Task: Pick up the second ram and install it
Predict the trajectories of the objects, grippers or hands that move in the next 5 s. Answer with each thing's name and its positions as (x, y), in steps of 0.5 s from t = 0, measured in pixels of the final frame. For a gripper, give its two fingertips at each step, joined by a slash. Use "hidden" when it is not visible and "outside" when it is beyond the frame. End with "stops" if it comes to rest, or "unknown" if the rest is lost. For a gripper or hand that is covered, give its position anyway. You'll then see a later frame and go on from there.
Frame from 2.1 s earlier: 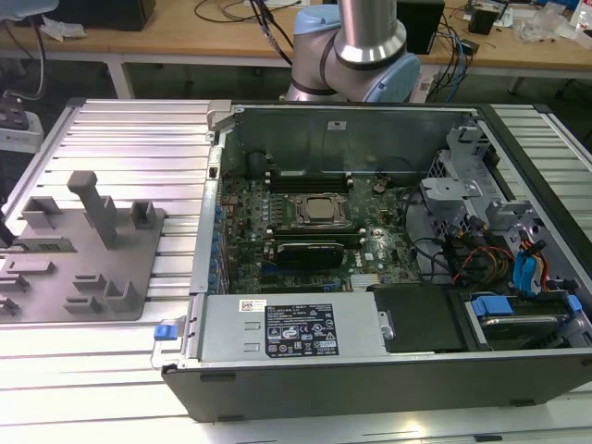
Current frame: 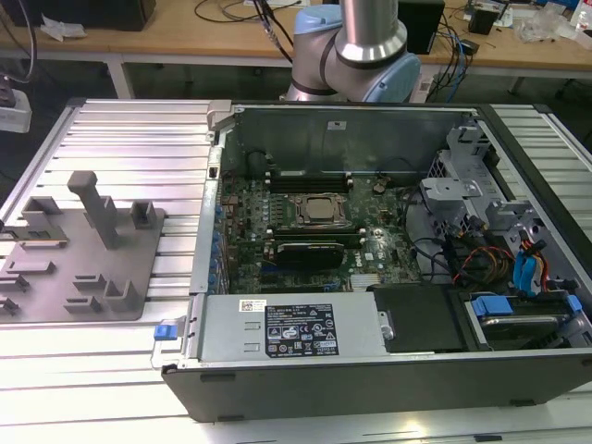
green RAM stick: (24, 233) (23, 228) (22, 225) (21, 222) (20, 219) (19, 216) (18, 213) (17, 208) (16, 201) (14, 194) (11, 185)

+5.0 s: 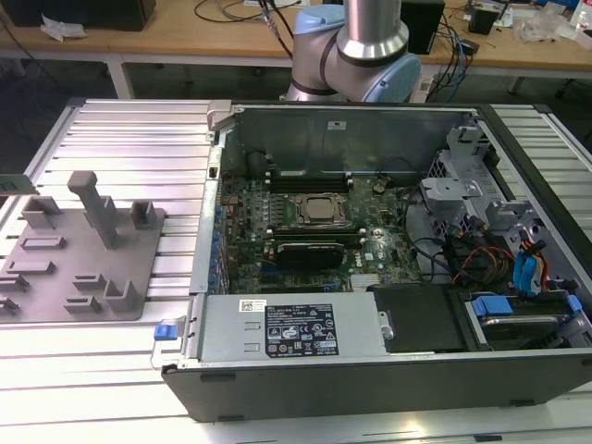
green RAM stick: (11, 185) (10, 178) (11, 173) (15, 172) (20, 172) (22, 169) (21, 164) (23, 158) (27, 156) (34, 156) (41, 156)
gripper: outside outside outside outside outside outside outside outside outside (5, 168)/(5, 168) (21, 168)/(21, 168)

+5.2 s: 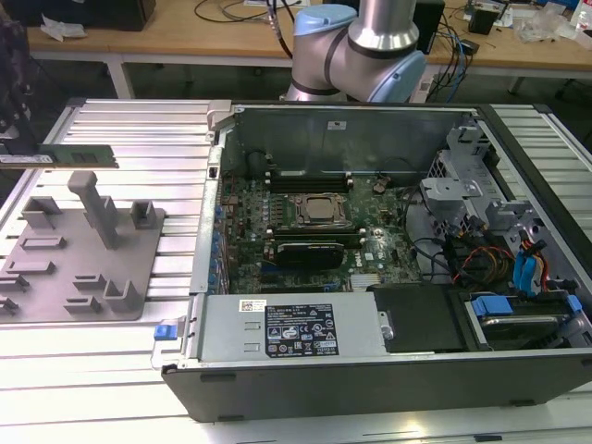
green RAM stick: (43, 156) (57, 156) (83, 156) (101, 156) (118, 156) (141, 156) (168, 156) (187, 157) (215, 157) (263, 158) (307, 159)
gripper: (27, 169)/(27, 169) (47, 169)/(47, 169) (69, 169)/(69, 169) (86, 169)/(86, 169) (107, 169)/(107, 169) (131, 169)/(131, 169) (154, 170)/(154, 170) (175, 170)/(175, 170) (201, 171)/(201, 171) (240, 172)/(240, 172) (291, 174)/(291, 174)

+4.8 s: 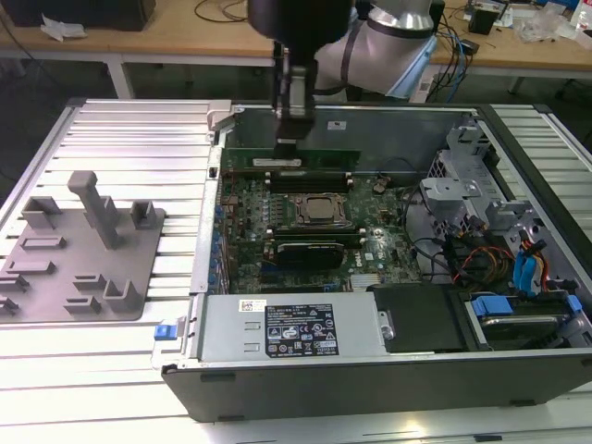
green RAM stick: (292, 159) (329, 160) (351, 159) (351, 157) (351, 155) (351, 155) (348, 162) (346, 169) (344, 171) (342, 173) (340, 175)
gripper: (263, 173)/(263, 173) (313, 175)/(313, 175) (342, 176)/(342, 176) (341, 174)/(341, 174) (339, 167)/(339, 167) (336, 168)/(336, 168) (333, 174)/(333, 174) (331, 181)/(331, 181) (330, 184)/(330, 184) stops

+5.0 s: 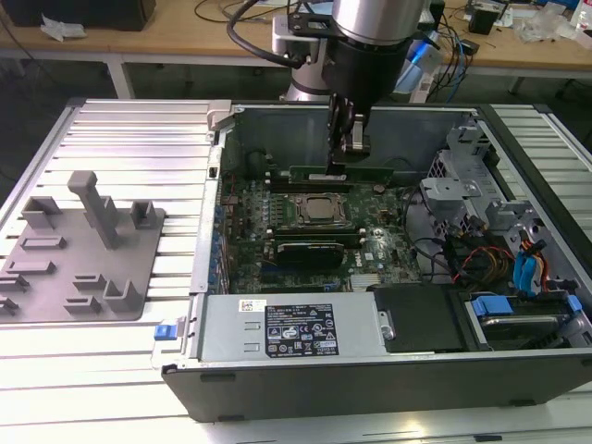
green RAM stick: (340, 175) (338, 174) (335, 176) (327, 183) (323, 188) (322, 191) (322, 192) (321, 193) (321, 195) stops
gripper: (326, 186)/(326, 186) (324, 185)/(324, 185) (321, 186)/(321, 186) (310, 192)/(310, 192) (308, 201)/(308, 201) (308, 201)/(308, 201) (308, 202)/(308, 202) (308, 202)/(308, 202) (307, 203)/(307, 203) (307, 206)/(307, 206) (305, 210)/(305, 210)

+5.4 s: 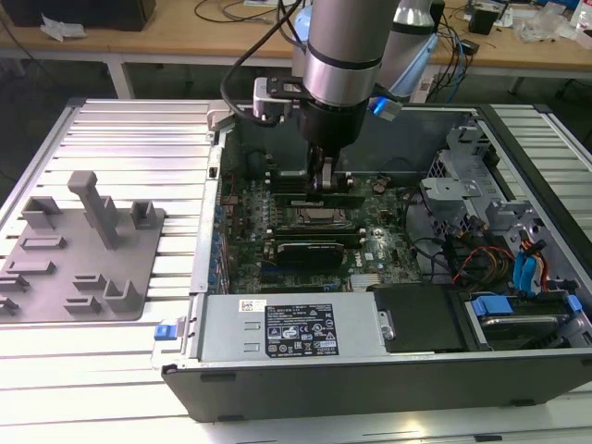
green RAM stick: (319, 201) (318, 203) (318, 206) (316, 210) (316, 213) (316, 216) (316, 219) (316, 222) stops
gripper: (305, 211)/(305, 211) (305, 212)/(305, 212) (303, 217)/(303, 217) (303, 219)/(303, 219) (302, 222)/(302, 222) (301, 224)/(301, 224) (301, 228)/(301, 228) (301, 231)/(301, 231) stops

